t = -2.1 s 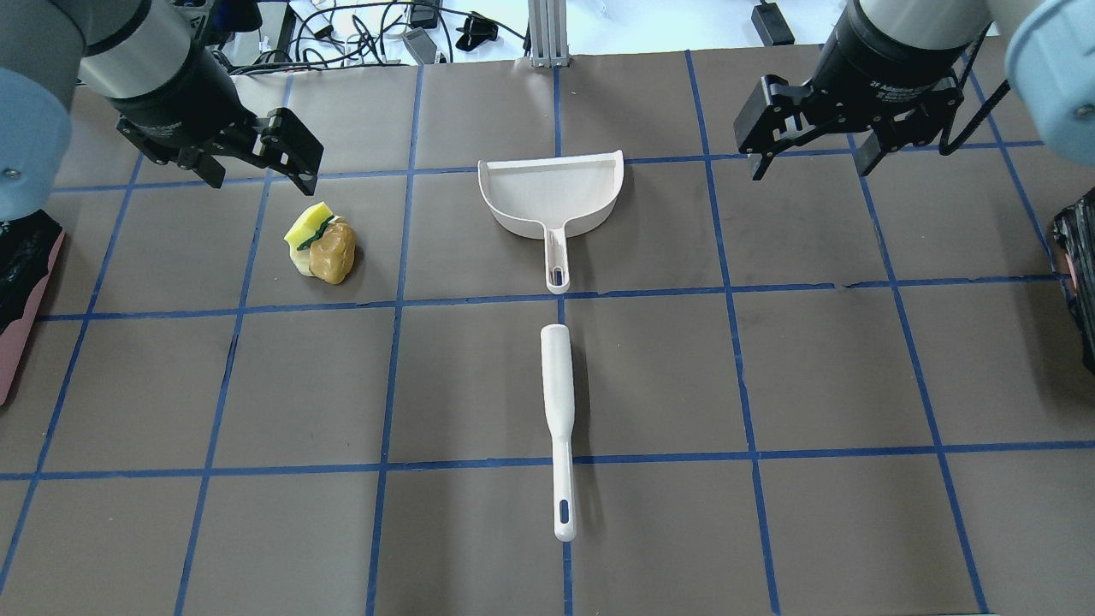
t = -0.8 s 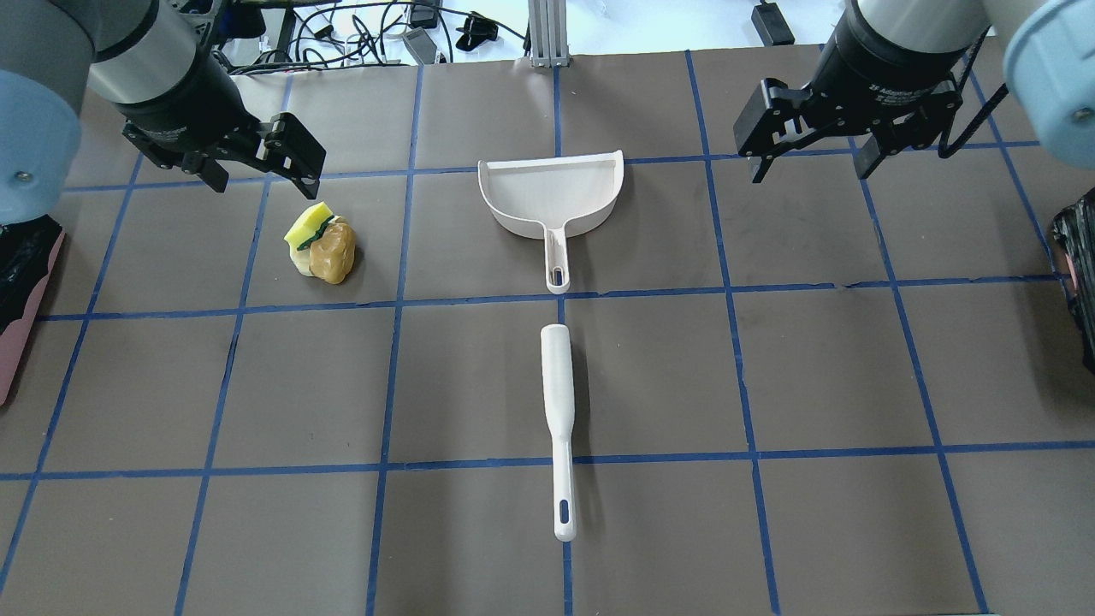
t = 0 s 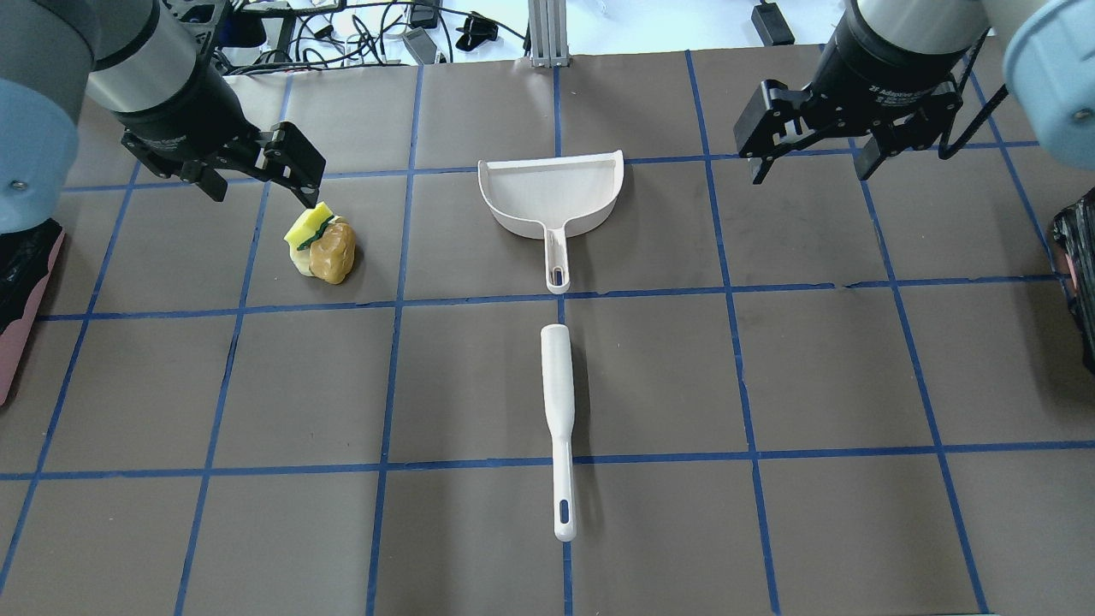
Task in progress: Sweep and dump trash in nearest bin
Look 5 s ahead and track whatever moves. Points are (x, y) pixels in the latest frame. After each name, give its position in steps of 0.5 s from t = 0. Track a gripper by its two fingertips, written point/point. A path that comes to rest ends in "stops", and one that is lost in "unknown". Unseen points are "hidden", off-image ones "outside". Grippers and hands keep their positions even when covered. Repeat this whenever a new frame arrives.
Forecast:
robot's left gripper: (230, 196)/(313, 202) (232, 216)/(315, 221) (253, 201)/(333, 201) (327, 182)/(402, 180) (416, 177)/(482, 175) (490, 204)/(550, 197) (534, 232)/(587, 227) (535, 269)/(584, 266) (540, 278)/(579, 275) (548, 272)/(579, 270) (548, 272)/(570, 270)
robot's right gripper: (759, 174)/(857, 171) (759, 175)/(857, 172) (756, 207)/(853, 203) (698, 336)/(794, 328) (597, 445)/(679, 438) (542, 499)/(618, 493) (536, 516)/(603, 509) (542, 523)/(599, 518) (550, 524)/(590, 520) (558, 521)/(580, 520) (556, 514)/(578, 518)

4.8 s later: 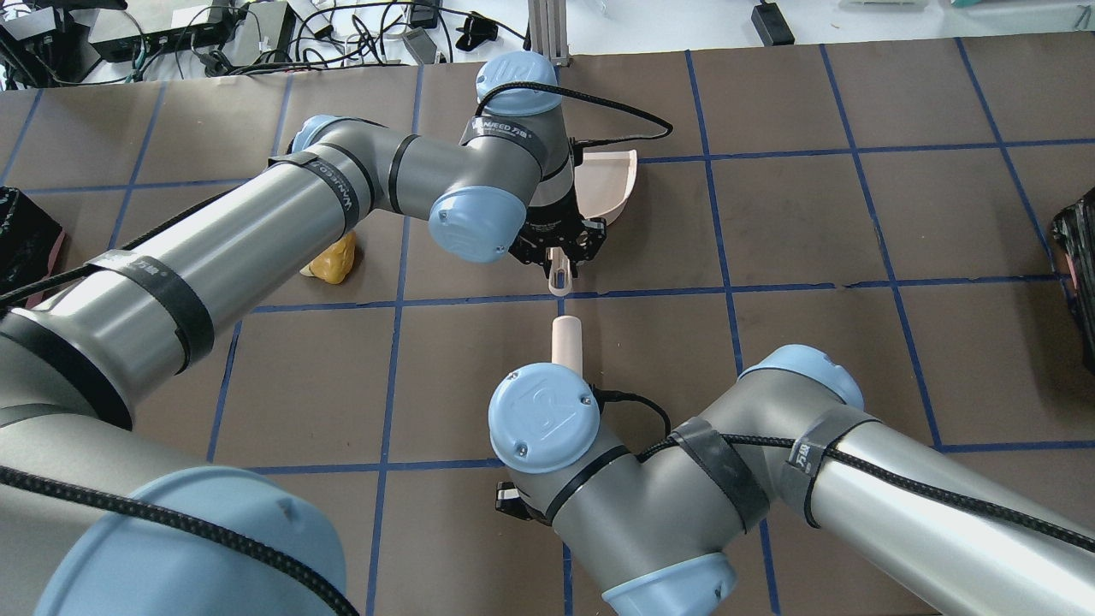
white dustpan: (563, 202) (523, 177) (459, 154) (400, 147) (328, 170) (243, 203) (190, 210) (190, 212) (205, 236) (213, 243) (216, 243)
white hand brush: (563, 419) (597, 424) (607, 430) (597, 411) (561, 376) (477, 361) (377, 363) (327, 360) (311, 358) (303, 351) (300, 338)
robot's left gripper: (551, 274)/(574, 273) (511, 250)/(533, 249) (413, 221)/(434, 225) (316, 202)/(333, 213) (222, 194)/(230, 211) (106, 215)/(103, 235) (68, 203)/(62, 223) (80, 194)/(73, 211) (98, 221)/(91, 238) (115, 238)/(108, 254) (117, 239)/(111, 255)
robot's right gripper: (556, 516)/(578, 517) (554, 512)/(575, 522) (547, 510)/(565, 525) (534, 489)/(551, 504) (505, 451)/(521, 466) (425, 397)/(438, 413) (340, 388)/(351, 403) (292, 386)/(302, 401) (280, 379)/(289, 393) (274, 367)/(283, 381) (267, 348)/(276, 362)

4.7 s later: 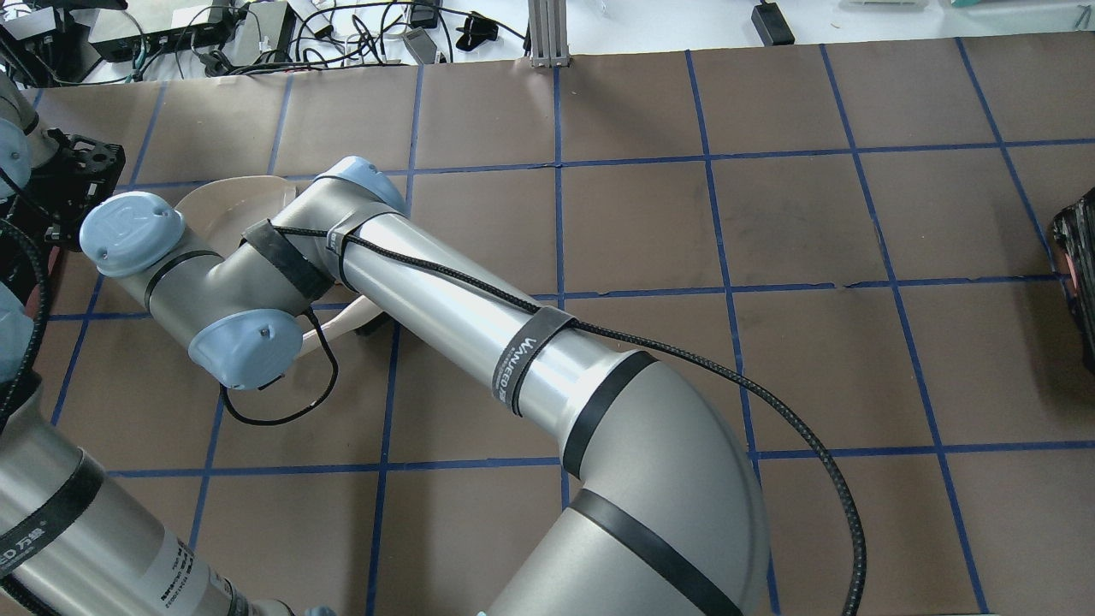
white dustpan: (216, 243) (216, 244) (216, 244) (216, 245) (216, 245) (202, 240) (160, 226) (118, 212) (69, 195) (14, 173) (3, 168)
white hand brush: (301, 347) (299, 332) (297, 318) (291, 301) (278, 284) (296, 284) (368, 307) (440, 329) (504, 356) (545, 391) (555, 408)
yellow-green sponge: hidden hidden hidden hidden (229, 216) (208, 214) (161, 203) (114, 192) (63, 179) (14, 163) hidden
brown bread roll: hidden hidden hidden hidden hidden hidden hidden hidden (68, 215) (12, 200) hidden
pale curved pastry: hidden hidden hidden hidden hidden hidden hidden hidden (97, 157) (28, 135) (0, 135)
robot's left gripper: (116, 239)/(110, 255) (116, 238)/(110, 254) (114, 236)/(107, 253) (112, 236)/(106, 252) (118, 234)/(112, 250) (115, 232)/(109, 248) (88, 227)/(82, 244) (34, 223)/(29, 242) outside outside outside
robot's right gripper: (270, 361)/(279, 375) (266, 342)/(275, 355) (261, 352)/(274, 362) (256, 368)/(275, 371) (264, 367)/(284, 364) (269, 363)/(289, 358) (308, 366)/(328, 364) (407, 389)/(428, 387) (510, 449)/(532, 447) (536, 485)/(559, 485) (541, 500)/(563, 502)

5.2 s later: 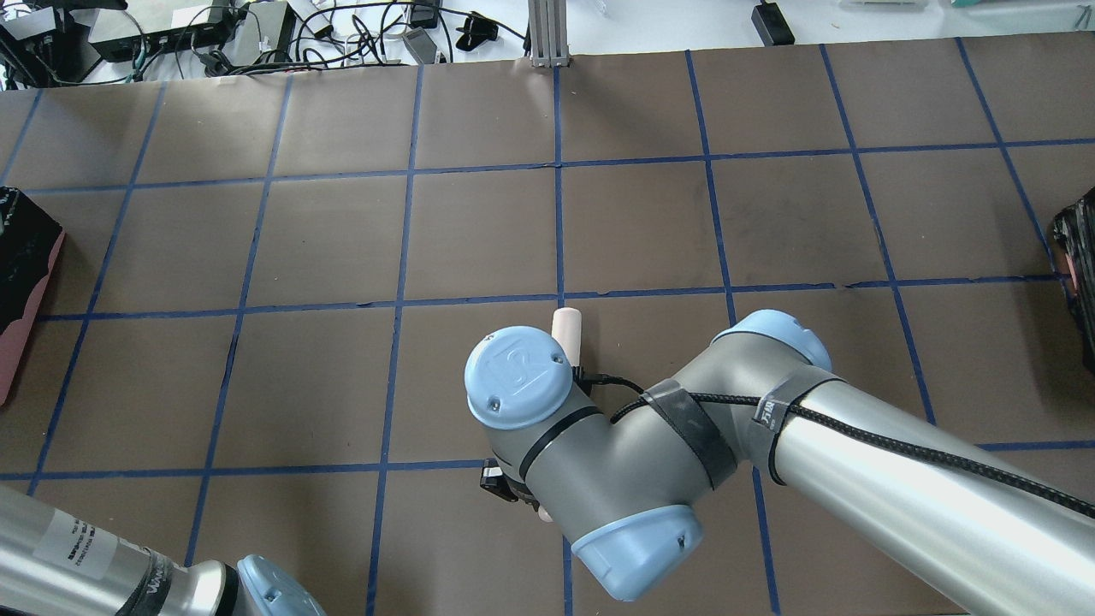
robot's right gripper: (542, 503)/(564, 505) (543, 509)/(564, 511) (542, 511)/(564, 513) (527, 503)/(583, 509) (517, 469)/(590, 477) (528, 425)/(608, 429) (603, 352)/(695, 352) (685, 257)/(785, 258) (727, 196)/(829, 203) (737, 183)/(837, 185) (756, 178)/(856, 179)

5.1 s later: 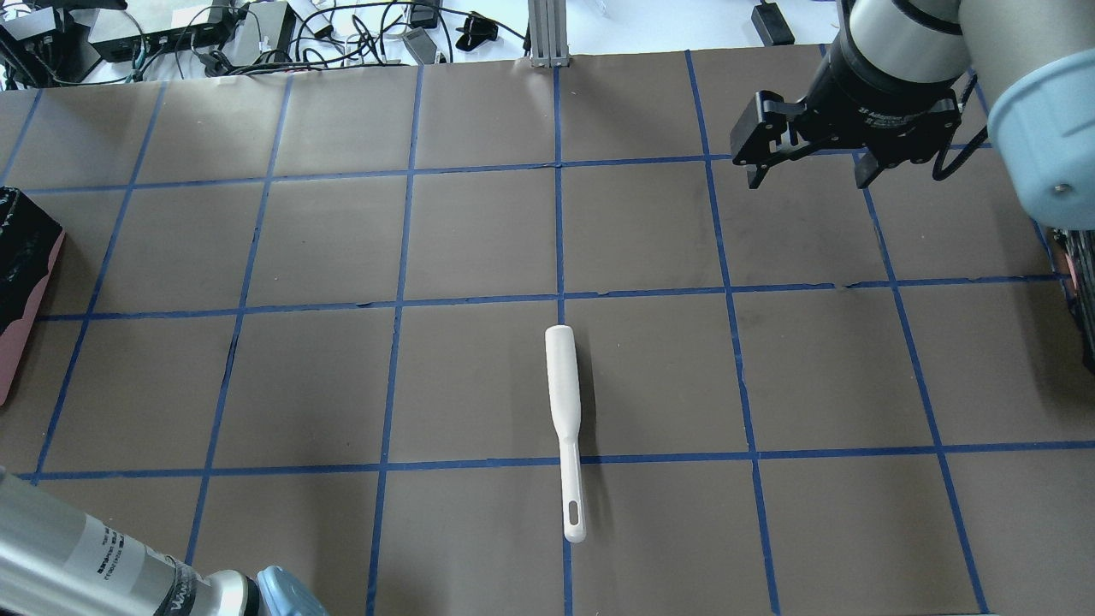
white dustpan: hidden hidden hidden (75, 38) (206, 3) (294, 9) (409, 44) (466, 106) (522, 168) (543, 187) (551, 190)
robot's left gripper: outside outside outside outside (67, 11)/(83, 32) (238, 45)/(259, 53) (376, 134)/(399, 134) (468, 190)/(492, 188) (504, 233)/(527, 232) (517, 250)/(540, 247) (526, 249)/(548, 247)

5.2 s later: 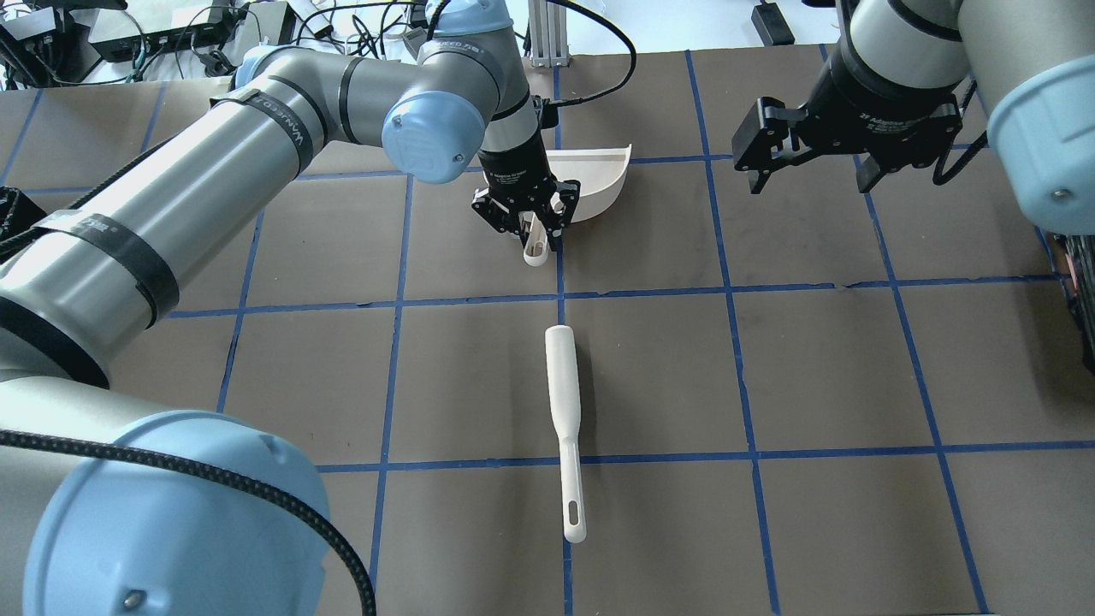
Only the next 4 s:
robot's left gripper: (531, 250)/(553, 248) (537, 252)/(559, 250) (530, 246)/(571, 241) (504, 223)/(567, 213) (420, 184)/(487, 171) (338, 175)/(416, 163) (298, 199)/(384, 193) (263, 209)/(351, 202) (244, 208)/(333, 200)

